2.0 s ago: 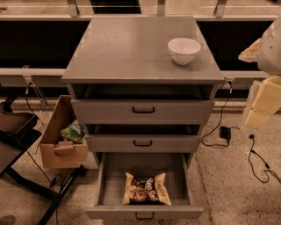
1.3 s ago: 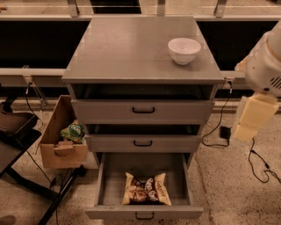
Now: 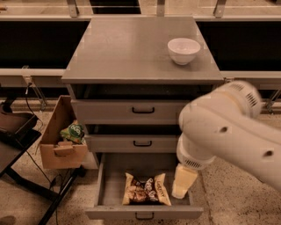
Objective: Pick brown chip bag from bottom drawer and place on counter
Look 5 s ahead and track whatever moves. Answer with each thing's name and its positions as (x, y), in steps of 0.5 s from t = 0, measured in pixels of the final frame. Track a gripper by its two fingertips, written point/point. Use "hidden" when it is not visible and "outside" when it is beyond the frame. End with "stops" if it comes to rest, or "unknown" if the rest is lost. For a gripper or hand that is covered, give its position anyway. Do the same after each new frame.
robot gripper with yellow fingers: (177, 197)/(176, 185) (159, 195)/(159, 185) (153, 195)/(152, 185) (152, 193)/(153, 184) (149, 189)/(152, 181) (154, 189)/(154, 180) (157, 189)/(156, 179) (154, 190)/(154, 181) (147, 196)/(148, 185) (142, 201)/(143, 189) (140, 204)/(141, 191)

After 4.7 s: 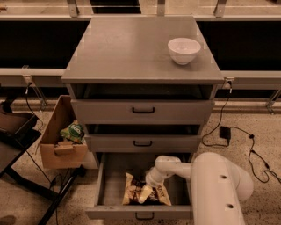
brown chip bag: (146, 190) (147, 193) (147, 193) (147, 193) (145, 192) (145, 189) (154, 183) (163, 175) (164, 169) (164, 160) (162, 138)
robot gripper with yellow fingers: (140, 203)/(142, 190) (140, 205)/(140, 191) (139, 202)/(140, 192) (139, 198)/(140, 192) (137, 194)/(138, 190) (138, 190)/(139, 186) (146, 184)/(147, 180) (155, 174)/(156, 170) (156, 168)/(157, 163) (155, 158)/(156, 154) (151, 137)/(153, 133)

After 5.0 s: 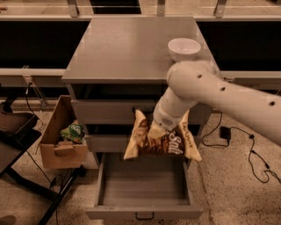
brown chip bag: (162, 138) (174, 108) (179, 99) (180, 92) (180, 69) (180, 46) (181, 20) (178, 2) (164, 3) (138, 11) (116, 34)
robot gripper with yellow fingers: (151, 137)/(153, 133) (160, 106)/(162, 101) (164, 97)/(167, 91) (166, 90)/(168, 85) (166, 67)/(169, 62) (167, 44)/(169, 39) outside outside outside (120, 6)/(123, 3) (107, 24)/(110, 21)

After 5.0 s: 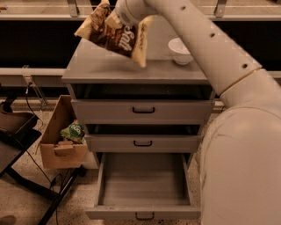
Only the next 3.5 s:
brown chip bag: (116, 34) (111, 37) (110, 40) (110, 44) (110, 47) stops
robot gripper with yellow fingers: (107, 24)/(110, 21) (102, 29)/(105, 25) (98, 34)/(102, 28) (94, 40)/(99, 30) (90, 47)/(96, 32) (94, 39)/(99, 24) outside outside

